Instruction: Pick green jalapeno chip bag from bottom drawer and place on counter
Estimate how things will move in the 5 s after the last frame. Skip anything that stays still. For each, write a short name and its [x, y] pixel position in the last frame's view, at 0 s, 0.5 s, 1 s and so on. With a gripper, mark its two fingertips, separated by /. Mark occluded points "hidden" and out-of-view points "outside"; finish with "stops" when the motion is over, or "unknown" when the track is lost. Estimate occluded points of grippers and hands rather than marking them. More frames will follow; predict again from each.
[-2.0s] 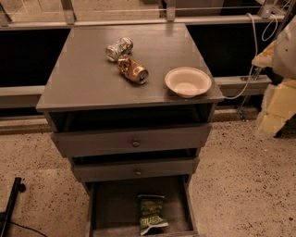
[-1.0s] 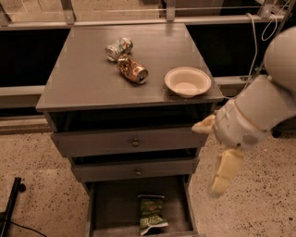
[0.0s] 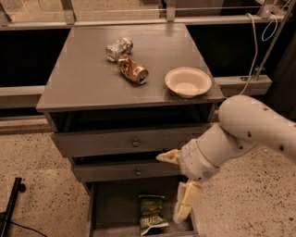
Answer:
robot gripper with yellow fingers: [156, 158]/[177, 220] [151, 160]/[168, 221] [148, 162]/[166, 224] [146, 181]/[160, 234] [145, 183]/[153, 235] [145, 181]/[152, 232] [143, 181]/[148, 228] [141, 189]/[145, 234] [145, 191]/[148, 235] [150, 194]/[152, 234] [154, 200]/[155, 231]

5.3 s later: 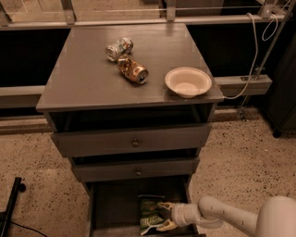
green jalapeno chip bag: [152, 214] [152, 214] [152, 214] [148, 215] [143, 216] [134, 214] [119, 209] [110, 206] [108, 205] [105, 194] [102, 183]
robot gripper with yellow fingers: [157, 204]/[157, 230] [158, 205]/[158, 230] [160, 210]/[160, 229] [155, 210]/[156, 224] [150, 211]/[151, 218] [141, 208]/[142, 212] [126, 201]/[127, 205] [115, 195]/[118, 200] [114, 193]/[117, 198] [109, 182]/[112, 186] [104, 170]/[107, 175]

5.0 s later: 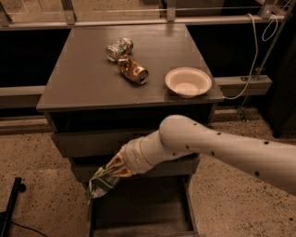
green jalapeno chip bag: [102, 183] [101, 150] [98, 124] [89, 100] [84, 82] [82, 68] [80, 64] [84, 58] [82, 50] [78, 45] [77, 52]
robot gripper with yellow fingers: [104, 170]/[107, 175] [100, 135]/[105, 141] [94, 108]/[100, 113] [84, 77]/[91, 83] [80, 57]/[86, 63] [78, 41]/[84, 47] [77, 36]/[83, 43] [81, 31]/[86, 37] [80, 24]/[84, 30] [76, 20]/[81, 26] [77, 31]/[82, 38]

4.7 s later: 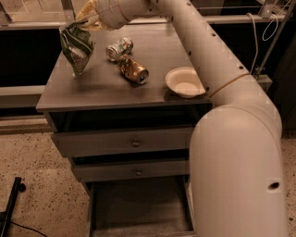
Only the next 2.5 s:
green jalapeno chip bag: [77, 47] [77, 55] [75, 58] [79, 66] [82, 72] [82, 72]
robot gripper with yellow fingers: [75, 21]/[80, 28] [77, 36]/[82, 43] [78, 42]/[83, 51] [72, 24]/[95, 66] [73, 17]/[105, 74] [101, 4]/[131, 66]

